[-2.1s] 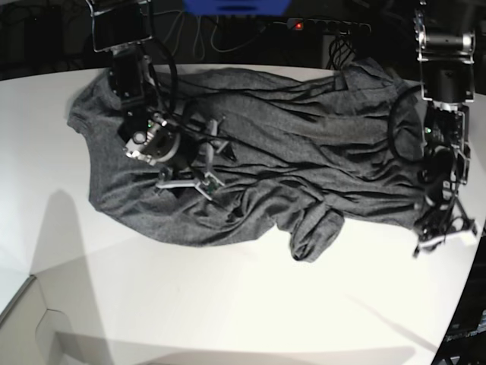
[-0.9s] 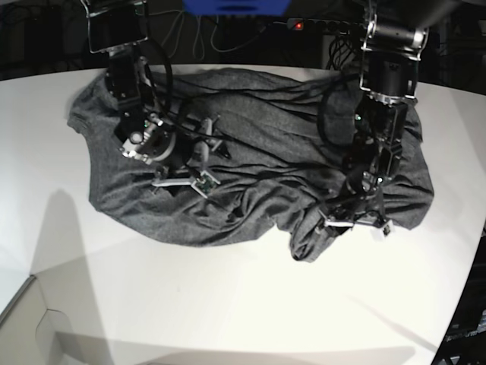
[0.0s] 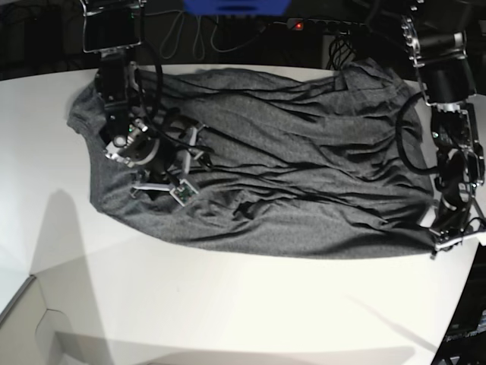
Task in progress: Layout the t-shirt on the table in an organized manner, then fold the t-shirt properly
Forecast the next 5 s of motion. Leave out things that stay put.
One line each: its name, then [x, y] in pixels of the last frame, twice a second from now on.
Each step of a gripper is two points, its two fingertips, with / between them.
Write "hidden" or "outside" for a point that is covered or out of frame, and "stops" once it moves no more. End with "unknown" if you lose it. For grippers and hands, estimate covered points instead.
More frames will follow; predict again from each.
grey long-sleeved t-shirt: [255, 160] [253, 158] [253, 160] [253, 162] [241, 170] [238, 170] [237, 170] [236, 170] [236, 171] [237, 174] [237, 175]
robot's left gripper: [444, 252]/[443, 253] [450, 226]/[443, 246] [408, 190]/[402, 208] [396, 181]/[388, 199] [370, 213]/[360, 230] [352, 250]/[339, 266] [346, 256]/[332, 273] [348, 250]/[336, 267] [345, 270]/[345, 271] [357, 293]/[347, 308] [359, 285]/[346, 306]
robot's right gripper: [208, 166]/[185, 187] [207, 193]/[183, 214] [200, 219]/[199, 220] [147, 245]/[146, 245] [120, 247]/[119, 247] [122, 234]/[121, 234] [136, 224]/[135, 224] [136, 213]/[135, 213] [125, 212]/[123, 213] [123, 200]/[122, 200] [123, 186]/[122, 186]

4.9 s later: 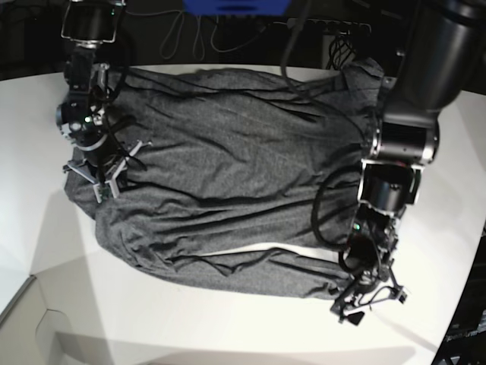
grey long-sleeved t-shirt: [237, 175] [237, 175] [238, 175] [241, 177] [239, 177] [238, 177] [238, 179] [233, 184] stops
robot's left gripper: [369, 289]/[350, 319] [376, 246]/[369, 255] [381, 249]/[373, 261] [414, 271]/[403, 284] [343, 271]/[339, 276] [367, 252]/[367, 252] [398, 280]/[398, 280] [370, 289]/[370, 289] [363, 256]/[362, 256] [384, 299]/[384, 299] [345, 271]/[345, 271]
robot's right gripper: [125, 183]/[123, 183] [120, 202]/[118, 202] [128, 222]/[126, 222] [108, 227]/[107, 227] [95, 244]/[94, 244] [95, 191]/[94, 191] [90, 187]/[89, 187] [75, 223]/[74, 223] [47, 211]/[46, 211] [65, 163]/[64, 163] [102, 148]/[101, 148]

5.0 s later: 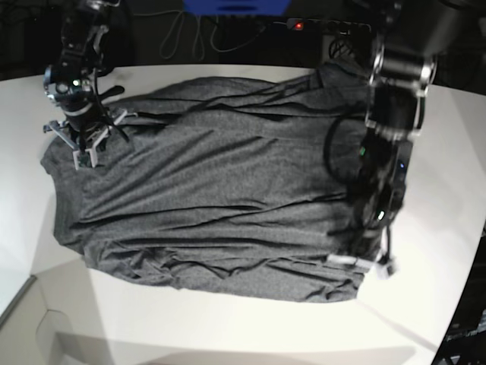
grey long-sleeved t-shirt: [232, 187] [232, 192] [230, 192] [234, 197] [242, 202] [242, 202] [242, 202] [242, 202] [241, 202] [237, 198] [232, 196]
robot's left gripper: [345, 271]/[345, 271] [362, 223]/[361, 223] [342, 184]/[342, 184] [373, 223]/[373, 223] [390, 287]/[390, 287] [375, 176]/[375, 176] [386, 123]/[378, 138] [391, 117]/[381, 132] [404, 145]/[393, 159] [413, 159]/[404, 175] [418, 189]/[408, 205]
robot's right gripper: [102, 148]/[101, 148] [81, 182]/[80, 182] [85, 171]/[84, 171] [94, 137]/[93, 137] [115, 127]/[114, 127] [117, 150]/[116, 150] [133, 149]/[130, 150] [131, 147]/[129, 148] [132, 145]/[129, 147] [107, 131]/[105, 132] [95, 130]/[92, 131]

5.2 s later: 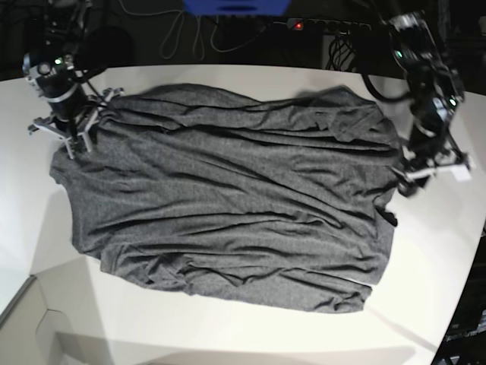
robot's left gripper: [414, 179]/[403, 195] [390, 159]/[379, 174] [395, 149]/[383, 163] [396, 145]/[383, 160] [405, 158]/[390, 172] [382, 112]/[367, 126] [382, 115]/[368, 128] [383, 113]/[369, 126] [375, 121]/[374, 121] [379, 125]/[378, 125] [416, 113]/[416, 113]
robot's right gripper: [95, 141]/[92, 142] [144, 175]/[141, 176] [146, 240]/[144, 241] [112, 255]/[110, 255] [94, 282]/[91, 281] [114, 221]/[111, 221] [124, 168]/[121, 169] [125, 158]/[123, 159] [134, 129]/[131, 130] [130, 119]/[127, 120] [162, 98]/[159, 100]

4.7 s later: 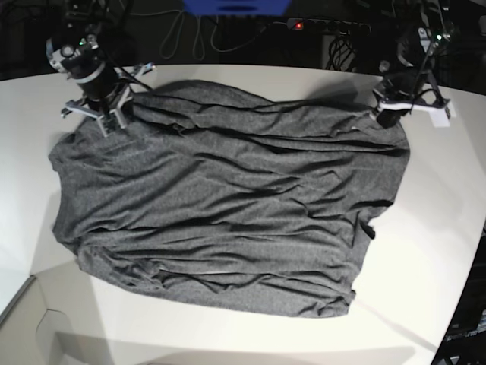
grey long-sleeved t-shirt: [226, 195] [227, 192] [227, 192] [227, 192] [227, 192] [226, 194] [224, 199] [221, 207] stops
robot's left gripper: [383, 125]/[382, 125] [423, 111]/[423, 112] [422, 113]/[422, 113] [422, 114]/[422, 114] [423, 116]/[422, 117] [423, 120]/[423, 120] [418, 134]/[418, 135] [418, 144]/[418, 144] [421, 167]/[421, 168] [416, 163]/[416, 164] [413, 166]/[413, 167]
robot's right gripper: [132, 118]/[129, 119] [176, 94]/[170, 97] [184, 87]/[165, 99] [174, 97]/[156, 107] [159, 107]/[141, 117] [162, 102]/[144, 112] [131, 117]/[128, 118] [101, 129]/[99, 130] [104, 163]/[102, 164] [114, 172]/[112, 172] [123, 175]/[121, 176]

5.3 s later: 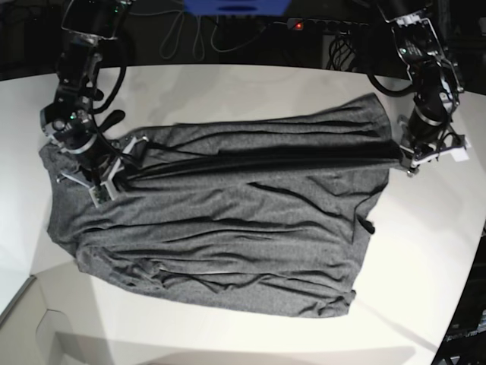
robot's left gripper: [409, 167]/[408, 168] [400, 160]/[393, 175] [389, 120]/[381, 137] [400, 123]/[389, 140] [381, 122]/[369, 138] [377, 130]/[376, 131] [389, 147]/[388, 147] [389, 147]/[389, 147] [390, 148]/[389, 148] [405, 156]/[405, 157] [422, 150]/[422, 151]
robot's right gripper: [124, 185]/[122, 186] [120, 185]/[110, 189] [109, 173]/[84, 180] [116, 164]/[92, 171] [115, 164]/[91, 171] [115, 164]/[91, 171] [130, 167]/[102, 174] [155, 154]/[127, 162] [155, 159]/[132, 165] [127, 167]/[125, 167] [116, 153]/[114, 153]

